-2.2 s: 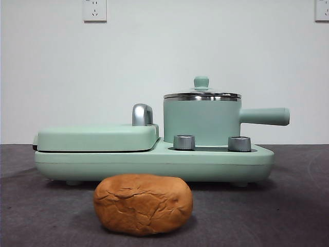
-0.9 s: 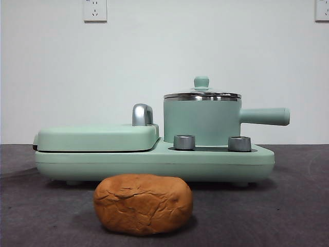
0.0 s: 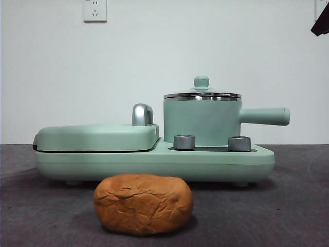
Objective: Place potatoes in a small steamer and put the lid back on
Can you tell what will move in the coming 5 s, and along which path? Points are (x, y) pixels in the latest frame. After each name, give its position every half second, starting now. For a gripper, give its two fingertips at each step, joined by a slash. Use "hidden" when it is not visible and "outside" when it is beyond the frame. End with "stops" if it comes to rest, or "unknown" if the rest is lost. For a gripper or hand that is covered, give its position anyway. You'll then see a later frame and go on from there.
glass pot lid with green knob: (203, 90) (203, 90) (203, 90) (203, 90) (203, 90) (203, 90) (202, 89) (196, 76) (169, 54) (106, 51) (42, 53)
left gripper: outside outside (144, 49)/(164, 41) (182, 74)/(202, 69) (193, 81)/(214, 78) (197, 86)/(214, 84) (202, 85)/(212, 83) (195, 70)/(205, 68) (170, 44)/(180, 42) (110, 39)/(122, 37) (47, 42)/(60, 41)
right gripper: (312, 31)/(317, 35) (306, 25)/(311, 30) (305, 24)/(310, 29) (305, 24)/(310, 29) (305, 24)/(310, 29) (305, 24)/(310, 29) (305, 24)/(310, 29) (305, 24)/(310, 29) (304, 23)/(308, 28) (286, 28)/(293, 34) (238, 62)/(251, 66)

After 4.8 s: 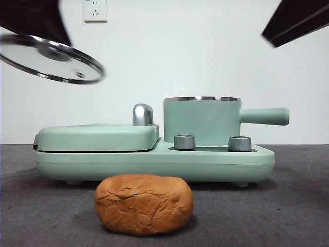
glass pot lid with green knob: (51, 57) (28, 47) (28, 47) (29, 46) (29, 45) (29, 45) (29, 45) (29, 45) (29, 45) (30, 45) (51, 40)
brown potato: (143, 204) (143, 204) (143, 203) (148, 177) (193, 96) (208, 56) (199, 89) hidden hidden hidden hidden
left gripper: (58, 45)/(70, 45) (30, 35)/(42, 34) (30, 35)/(42, 34) (31, 34)/(42, 33) (31, 34)/(43, 32) (31, 34)/(43, 32) (31, 34)/(43, 32) (31, 34)/(43, 32) (31, 34)/(43, 33) (33, 34)/(45, 32) (52, 26)/(63, 23)
right gripper: (264, 37)/(273, 46) (196, 107)/(212, 102) (154, 191)/(176, 177) (155, 178)/(177, 163) (190, 96)/(216, 92) (202, 54)/(226, 54) (193, 88)/(214, 87) (195, 111)/(213, 110) (197, 69)/(224, 74) (243, 42)/(277, 44) (326, 43)/(328, 49)

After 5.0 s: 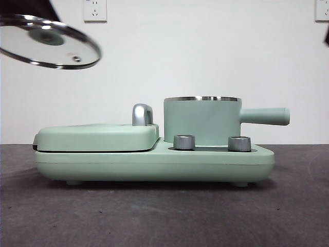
glass pot lid with green knob: (48, 40) (116, 43) (169, 59) (200, 77) (202, 84) (202, 87) stops
left gripper: (49, 26)/(61, 23) (116, 30)/(128, 26) (165, 51)/(177, 46) (198, 70)/(209, 66) (202, 79)/(211, 76) (202, 84)/(211, 81) (202, 85)/(211, 83) (200, 87)/(211, 84) (190, 83)/(208, 81) (164, 55)/(182, 49) (128, 44)/(147, 35)

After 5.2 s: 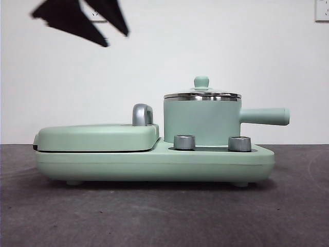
left gripper: (107, 46)/(127, 35) (21, 41)/(44, 30) outside outside outside outside outside outside outside outside outside

